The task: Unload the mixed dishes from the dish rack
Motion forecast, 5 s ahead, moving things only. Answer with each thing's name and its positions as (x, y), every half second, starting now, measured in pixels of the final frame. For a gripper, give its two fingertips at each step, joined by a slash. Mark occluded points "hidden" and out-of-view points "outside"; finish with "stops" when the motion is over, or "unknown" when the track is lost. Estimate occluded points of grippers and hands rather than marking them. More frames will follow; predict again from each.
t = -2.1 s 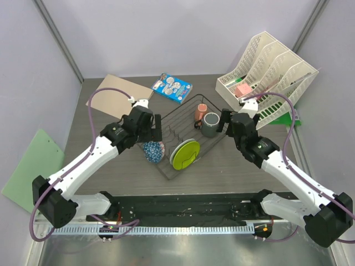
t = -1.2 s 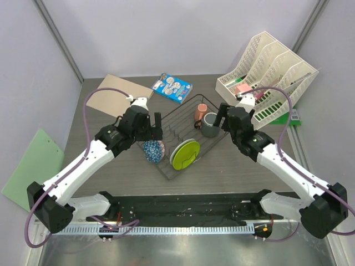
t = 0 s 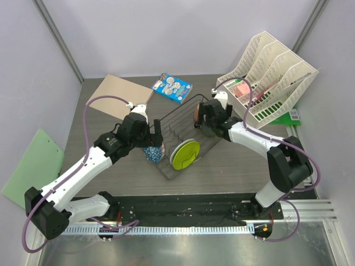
dark gray mug: (209, 124) (208, 123) (210, 127) (211, 129) (211, 130) (211, 130) (211, 130) (211, 130) (213, 129) stops
robot's left gripper: (142, 138)/(162, 138) (142, 139)/(162, 139) (142, 139)/(162, 139) (143, 139)/(163, 139) (144, 140)/(163, 140) (146, 137)/(166, 137) (185, 99)/(198, 108) (199, 120)/(202, 126) (200, 129)/(202, 133) (200, 126)/(203, 134) (206, 129)/(209, 137)
robot's right gripper: (202, 118)/(221, 120) (201, 116)/(220, 117) (204, 120)/(223, 123) (205, 123)/(224, 124) (205, 123)/(224, 124) (207, 112)/(227, 114) (209, 105)/(228, 107) (220, 109)/(238, 111) (221, 116)/(239, 117) (220, 118)/(239, 119) (218, 120)/(237, 121)

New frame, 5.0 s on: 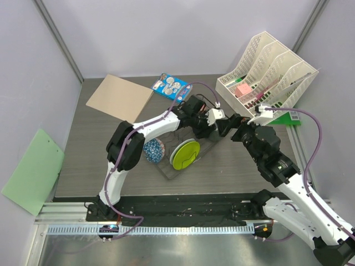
dark gray mug: (215, 129) (215, 128) (214, 127) (214, 114) (202, 80) (184, 73) (189, 88) (193, 94) (206, 97) (238, 107) (253, 129)
robot's left gripper: (207, 129)/(209, 137) (206, 135)/(207, 138) (206, 134)/(206, 136) (204, 123)/(205, 125) (193, 84)/(194, 84) (191, 92)/(190, 90) (193, 105)/(192, 104) (196, 110)/(195, 109) (195, 110)/(188, 103) (173, 107)/(177, 99) (144, 118)/(158, 111)
robot's right gripper: (218, 120)/(237, 122) (218, 120)/(236, 122) (218, 120)/(237, 122) (231, 114)/(249, 118) (245, 99)/(264, 107) (220, 99)/(237, 102) (201, 96)/(215, 98) (195, 93)/(199, 94) (207, 97)/(209, 97) (253, 109)/(255, 110) (265, 140)/(267, 142)

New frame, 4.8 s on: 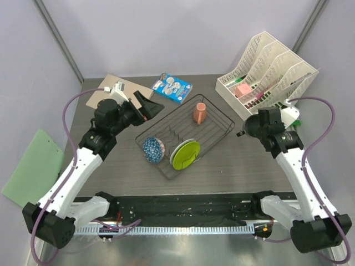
dark gray mug: (254, 126) (252, 133) stops
salmon pink mug: (200, 113) (200, 113) (200, 113) (200, 113) (200, 113) (200, 113) (200, 113) hidden hidden hidden (189, 90)
robot's left gripper: (150, 112)/(163, 106) (140, 125)/(156, 117) (142, 130)/(158, 122) (144, 131)/(160, 124) (149, 131)/(166, 126) (185, 99)/(204, 97) (193, 112)/(205, 113) (191, 118)/(202, 119) (197, 119)/(199, 119) (193, 120)/(195, 120) (192, 101)/(194, 101)
robot's right gripper: (263, 132)/(265, 134) (259, 143)/(261, 145) (257, 142)/(258, 144) (255, 133)/(261, 140) (249, 107)/(254, 115) (230, 115)/(236, 120) (228, 117)/(235, 121) (226, 121)/(234, 125) (226, 123)/(234, 126) (229, 123)/(237, 127) (232, 117)/(238, 121)

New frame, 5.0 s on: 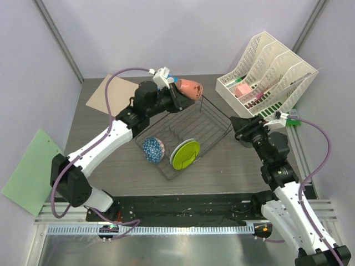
salmon pink mug: (189, 89) (197, 101) (198, 104) (196, 105) (196, 105) (227, 97) (265, 129) (268, 141) (266, 146) stops
robot's left gripper: (192, 101)/(194, 101) (200, 110)/(200, 109) (200, 114)/(200, 112) (201, 117)/(200, 116) (201, 118)/(200, 117) (186, 101)/(199, 98) (162, 126)/(179, 124) (163, 128)/(180, 127) (165, 130)/(182, 130) (165, 132)/(182, 131) (162, 132)/(180, 131)
robot's right gripper: (231, 117)/(238, 121) (215, 114)/(218, 117) (212, 108)/(215, 110) (203, 102)/(204, 103) (199, 104)/(199, 104) (237, 97)/(239, 98) (275, 134)/(277, 135) (279, 146)/(281, 148) (273, 153)/(274, 155) (269, 151)/(273, 155) (270, 137)/(276, 145)

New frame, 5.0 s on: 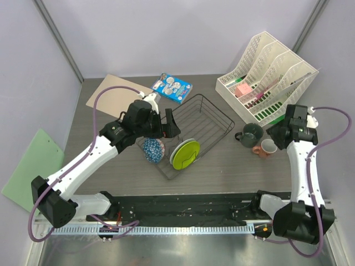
blue patterned bowl: (153, 150) (153, 150) (153, 150) (154, 150) (153, 149) (152, 149) (152, 150) (153, 152) (150, 143) (144, 106) (143, 114)
robot's left gripper: (161, 132)/(180, 131) (155, 133)/(174, 132) (153, 139)/(163, 137) (157, 144)/(166, 140) (161, 145)/(163, 144) (160, 144)/(161, 143) (160, 146)/(161, 145) (162, 147)/(163, 147) (158, 140)/(159, 140) (157, 106)/(158, 106) (151, 133)/(152, 133)
robot's right gripper: (269, 134)/(276, 142) (227, 120)/(235, 126) (209, 117)/(219, 119) (204, 115)/(214, 117) (204, 116)/(213, 118) (204, 117)/(213, 119) (204, 122)/(213, 124) (204, 124)/(214, 126) (204, 126)/(214, 128) (201, 108)/(210, 110) (197, 104)/(207, 107)

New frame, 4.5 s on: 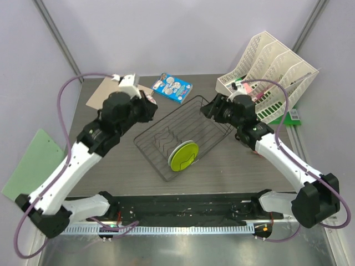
blue patterned bowl: (144, 105) (143, 114) (141, 122) (117, 118) (107, 123) (102, 132) (98, 136) stops
robot's left gripper: (156, 106)/(157, 106) (153, 134)/(153, 135) (150, 138)/(150, 139) (128, 104)/(129, 105) (116, 124)/(116, 123) (107, 132)/(107, 132) (98, 132)/(113, 121) (142, 108)/(163, 108) (157, 127)/(171, 134) (160, 150)/(168, 159) (163, 153)/(170, 163)
robot's right gripper: (201, 109)/(211, 112) (198, 104)/(208, 107) (188, 107)/(198, 110) (186, 115)/(195, 118) (189, 123)/(198, 125) (190, 132)/(200, 134) (190, 131)/(199, 134) (192, 128)/(201, 130) (202, 128)/(212, 130) (205, 129)/(215, 132) (204, 130)/(214, 132)

